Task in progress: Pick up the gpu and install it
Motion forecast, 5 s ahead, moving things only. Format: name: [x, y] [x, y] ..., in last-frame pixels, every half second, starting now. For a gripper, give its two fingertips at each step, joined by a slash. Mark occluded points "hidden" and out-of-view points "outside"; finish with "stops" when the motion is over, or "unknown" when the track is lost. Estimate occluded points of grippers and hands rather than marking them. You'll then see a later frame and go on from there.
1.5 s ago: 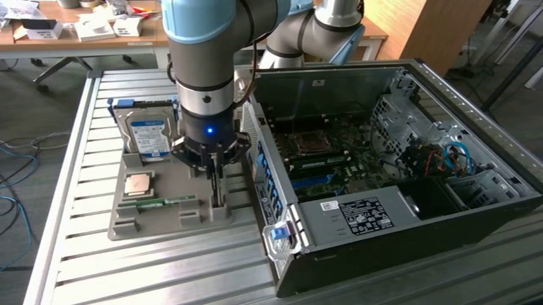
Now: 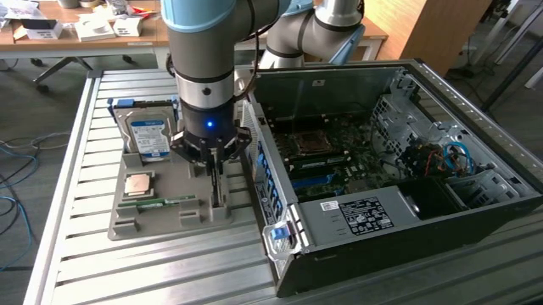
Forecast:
graphics card: [215, 172] [214, 165] [214, 158] [213, 152] [213, 143] [212, 133] [212, 122] [211, 112] [211, 101] [211, 91] [212, 91]
gripper: [219, 168]/[210, 169] [219, 164]/[210, 165] [219, 159]/[209, 160] [218, 151]/[208, 152] [218, 142]/[208, 143] [217, 133]/[207, 134] [217, 123]/[206, 123] [216, 112]/[205, 112] [216, 100]/[204, 101] [215, 92]/[203, 92] [215, 92]/[203, 92]

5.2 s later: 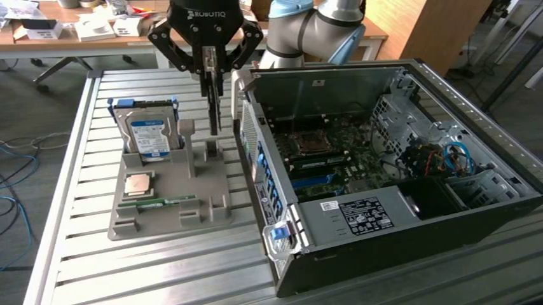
graphics card: [212, 91] [223, 90] [234, 89] [247, 88] [261, 88] [276, 87] [289, 86] [302, 85] [314, 84] [327, 83] [339, 82]
gripper: [217, 91]/[205, 92] [224, 91]/[213, 91] [234, 90]/[223, 90] [249, 88]/[237, 89] [263, 87]/[252, 87] [277, 86]/[266, 86] [291, 84]/[280, 85] [304, 83]/[294, 84] [318, 82]/[308, 82] [330, 81]/[321, 81] [343, 80]/[334, 80]

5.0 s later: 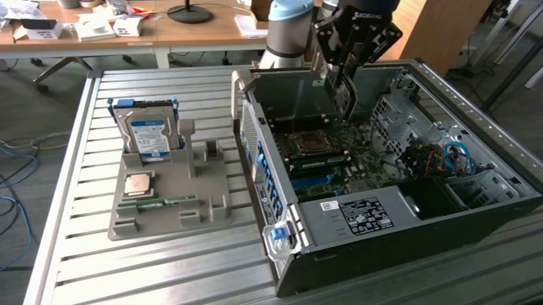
graphics card: [339, 82] [350, 81] [359, 80] [366, 79] [366, 79] [366, 79] [367, 79] [370, 78] [373, 77] [376, 77] [378, 76]
gripper: [343, 80]/[334, 80] [355, 79]/[346, 79] [367, 78]/[358, 78] [373, 77]/[364, 77] [373, 77]/[364, 77] [373, 77]/[364, 77] [373, 77]/[364, 77] [372, 77]/[364, 78] [374, 77]/[365, 78] [382, 76]/[373, 77] [389, 76]/[381, 76]

